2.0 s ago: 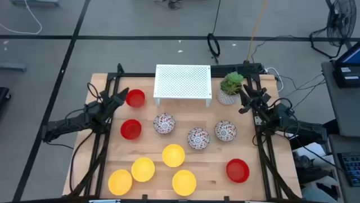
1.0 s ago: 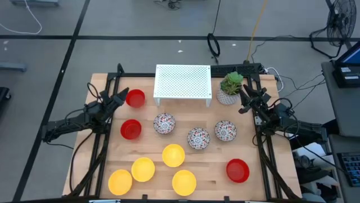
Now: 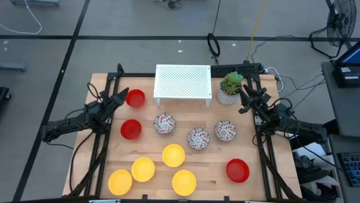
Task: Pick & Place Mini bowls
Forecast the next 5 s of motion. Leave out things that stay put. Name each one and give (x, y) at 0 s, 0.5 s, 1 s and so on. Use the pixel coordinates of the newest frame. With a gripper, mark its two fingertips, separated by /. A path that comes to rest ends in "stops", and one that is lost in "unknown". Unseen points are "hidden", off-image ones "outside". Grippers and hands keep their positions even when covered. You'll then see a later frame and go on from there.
robot's right gripper: (239, 89)/(243, 86) (239, 89)/(243, 86) (239, 89)/(243, 86) (239, 89)/(243, 86) (239, 89)/(243, 86) (239, 89)/(243, 86) (239, 89)/(243, 86) (239, 89)/(243, 86) (240, 89)/(244, 85) (238, 88)/(242, 85) (228, 88)/(231, 84)

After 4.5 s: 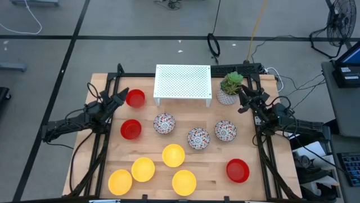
patterned mini bowl: (226, 131) (226, 131) (226, 131) (226, 131) (226, 131) (226, 130) (226, 129) (212, 111) (206, 77) hidden hidden
robot's right gripper: (238, 88)/(242, 85) (228, 88)/(231, 84) (213, 107)/(216, 102) (215, 142)/(218, 137) (215, 143)/(216, 137) (221, 140)/(223, 135) (223, 137)/(223, 137) (206, 123)/(206, 123) (199, 85)/(199, 85) (200, 78)/(200, 77) (199, 77)/(199, 76)

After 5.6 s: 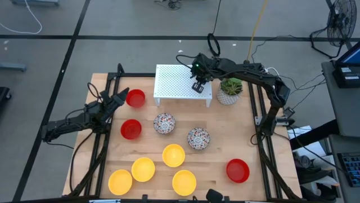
patterned mini bowl: (199, 138) (199, 138) (199, 138) (199, 138) (198, 137) (196, 134) (194, 131) (199, 106) (208, 68) (207, 60) (205, 62)
robot's right gripper: (198, 77)/(198, 77) (199, 75)/(201, 71) (195, 97)/(197, 93) (196, 144)/(196, 139) (202, 152)/(201, 146) (202, 144)/(201, 140) (199, 142)/(199, 142) (194, 109)/(194, 108) (203, 68)/(203, 68) (200, 65)/(200, 65) (199, 68)/(199, 68)

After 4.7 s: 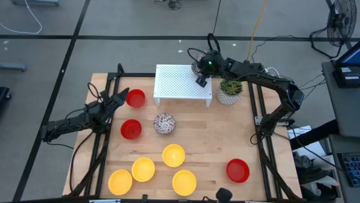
patterned mini bowl: (164, 123) (164, 123) (164, 123) (164, 123) (164, 123) (164, 123) (164, 123) (165, 123) (168, 120) (167, 111) (182, 91)
robot's right gripper: (200, 66)/(200, 66) (198, 70)/(198, 70) (197, 71)/(197, 70) (196, 70)/(197, 68) (185, 86)/(186, 81) (176, 125)/(175, 120) (172, 134)/(170, 128) (171, 132)/(170, 127) (170, 129)/(170, 129) (170, 120)/(170, 120) (196, 71)/(196, 71)

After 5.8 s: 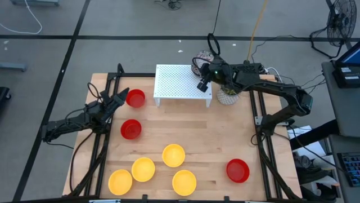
robot's left gripper: (128, 88)/(129, 88) (128, 88)/(129, 88) (128, 88)/(129, 88) (128, 88)/(129, 88) (127, 88)/(128, 88) (127, 88)/(128, 87) (133, 93)/(133, 95) (142, 100)/(143, 101) (140, 103)/(142, 105) stops
robot's right gripper: (199, 69)/(199, 69) (198, 70)/(198, 70) (196, 68)/(197, 66) (193, 68)/(196, 64) (191, 80)/(193, 75) (201, 90)/(203, 84) (209, 92)/(211, 87) stops

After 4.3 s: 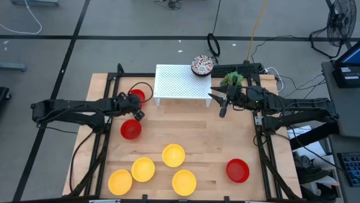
red mini bowl: (135, 98) (136, 99) (136, 101) (137, 101) (136, 101) (135, 100) (142, 86) (150, 72) hidden hidden hidden
robot's left gripper: (138, 103)/(140, 105) (138, 104)/(140, 105) (141, 104)/(143, 106) (144, 102)/(149, 106) (139, 105)/(144, 109) (141, 107)/(141, 107) (146, 92)/(146, 93) (159, 82)/(160, 82) (166, 80)/(166, 81) (167, 77)/(167, 78) (170, 73)/(172, 77)

